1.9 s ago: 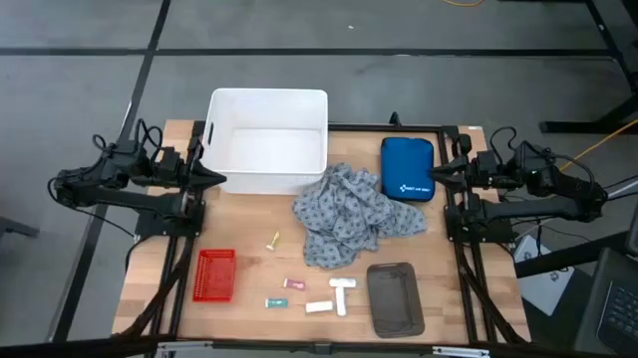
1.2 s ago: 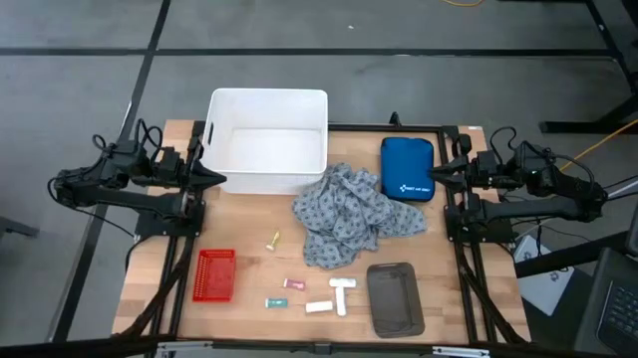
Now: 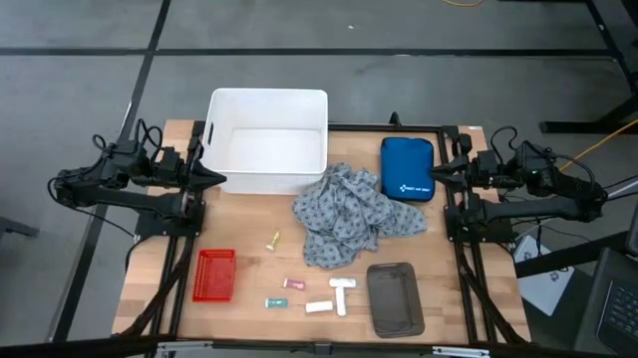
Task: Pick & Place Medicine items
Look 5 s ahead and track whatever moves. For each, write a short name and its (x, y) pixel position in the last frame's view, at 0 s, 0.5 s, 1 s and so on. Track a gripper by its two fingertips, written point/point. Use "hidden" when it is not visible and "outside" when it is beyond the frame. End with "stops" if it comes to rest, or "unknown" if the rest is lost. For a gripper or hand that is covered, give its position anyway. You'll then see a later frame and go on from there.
robot's left gripper: (235, 182)/(235, 182) (235, 180)/(235, 181) (233, 169)/(233, 169) (234, 164)/(234, 165) (241, 167)/(241, 167) (275, 176)/(277, 182) (289, 198)/(290, 207) (276, 195)/(276, 205) (261, 241)/(256, 251) (261, 215)/(263, 224) (252, 188)/(255, 196)
robot's right gripper: (427, 174)/(427, 171) (428, 156)/(429, 153) (413, 147)/(414, 144) (391, 146)/(392, 143) (385, 151)/(386, 148) (358, 176)/(359, 173) (349, 191)/(349, 188) (350, 185)/(350, 181) stops

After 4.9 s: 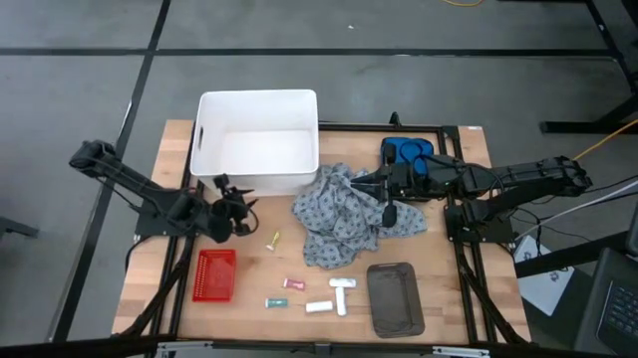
robot's left gripper: (253, 191)/(256, 198) (249, 178)/(253, 185) (271, 209)/(273, 217) (277, 257)/(275, 266) (281, 277)/(281, 287) (278, 282)/(277, 291) (275, 283)/(275, 293) stops
robot's right gripper: (350, 185)/(351, 181) (350, 186)/(350, 182) (352, 208)/(351, 204) (333, 248)/(332, 245) (337, 268)/(337, 264) (336, 279)/(337, 274) (349, 291)/(349, 285) (346, 287)/(346, 279) (341, 292)/(341, 281) (338, 289)/(338, 278) (343, 293)/(344, 282)

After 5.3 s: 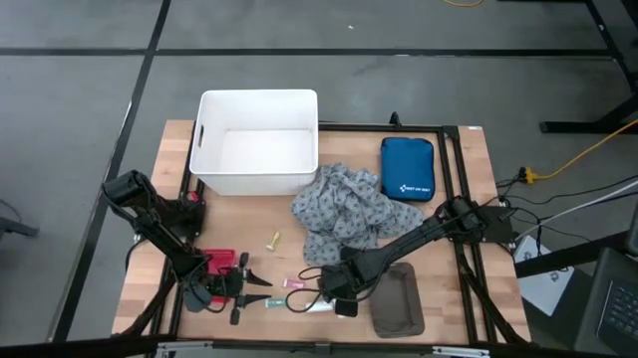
robot's right gripper: (342, 291)/(343, 281) (341, 285)/(342, 283) (349, 260)/(350, 257) (383, 267)/(383, 264) (390, 282)/(390, 279) (386, 290)/(388, 276) (339, 292)/(343, 281) (337, 303)/(341, 293) (335, 308)/(339, 299) stops

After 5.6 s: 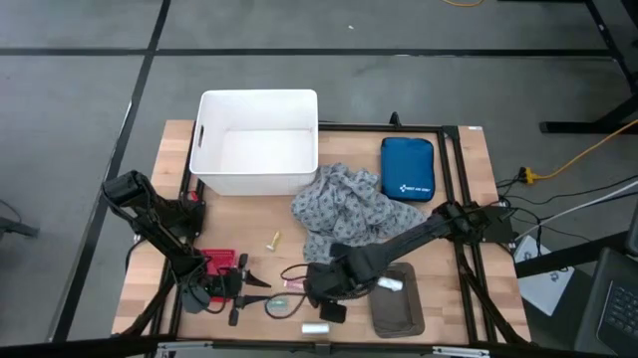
robot's left gripper: (272, 287)/(271, 297) (271, 289)/(270, 298) (271, 288)/(270, 298) (271, 289)/(270, 298) (271, 289)/(270, 298) (271, 271)/(272, 281) (268, 278)/(269, 289) (269, 288)/(268, 298) stops
robot's right gripper: (329, 289)/(330, 286) (368, 293)/(368, 289) (386, 294)/(386, 291) (386, 298)/(387, 288) (386, 300)/(386, 284) (358, 259)/(363, 244) (334, 270)/(338, 254) (317, 314)/(317, 298) (315, 327)/(315, 312) (312, 337)/(312, 323) (314, 335)/(314, 324)

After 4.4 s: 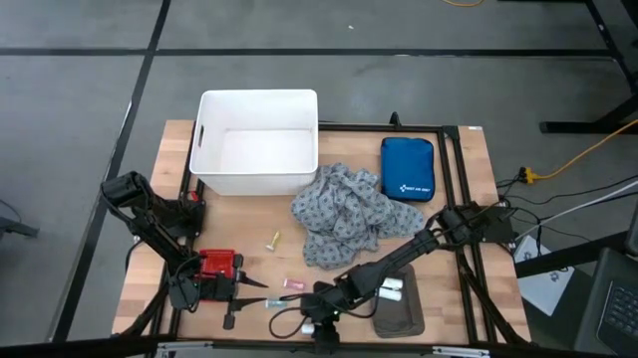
robot's right gripper: (312, 337)/(312, 323) (314, 338)/(314, 324) (313, 330)/(313, 328) (322, 311)/(322, 308) (355, 297)/(355, 294) (364, 310)/(364, 306) (374, 322)/(374, 318) (399, 298)/(400, 295) (392, 313)/(393, 309) (385, 310)/(389, 299) (378, 304)/(386, 287)

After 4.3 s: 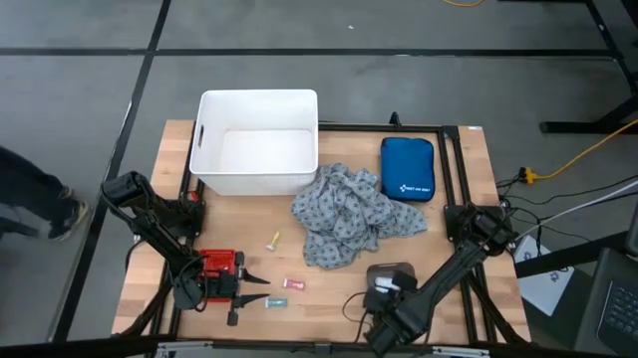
robot's left gripper: (272, 283)/(271, 293) (272, 283)/(271, 293) (271, 276)/(272, 286) (272, 288)/(271, 298) (272, 291)/(270, 301) (272, 289)/(271, 299) (271, 283)/(271, 292) (280, 240)/(282, 248) (272, 232)/(275, 238) (270, 232)/(273, 238) (275, 237)/(278, 242)
robot's right gripper: (388, 310)/(390, 303) (382, 310)/(389, 294) (369, 291)/(375, 276) (362, 285)/(368, 271) (329, 295)/(332, 280) (281, 331)/(274, 311) (287, 337)/(280, 318) (288, 329)/(282, 310) stops

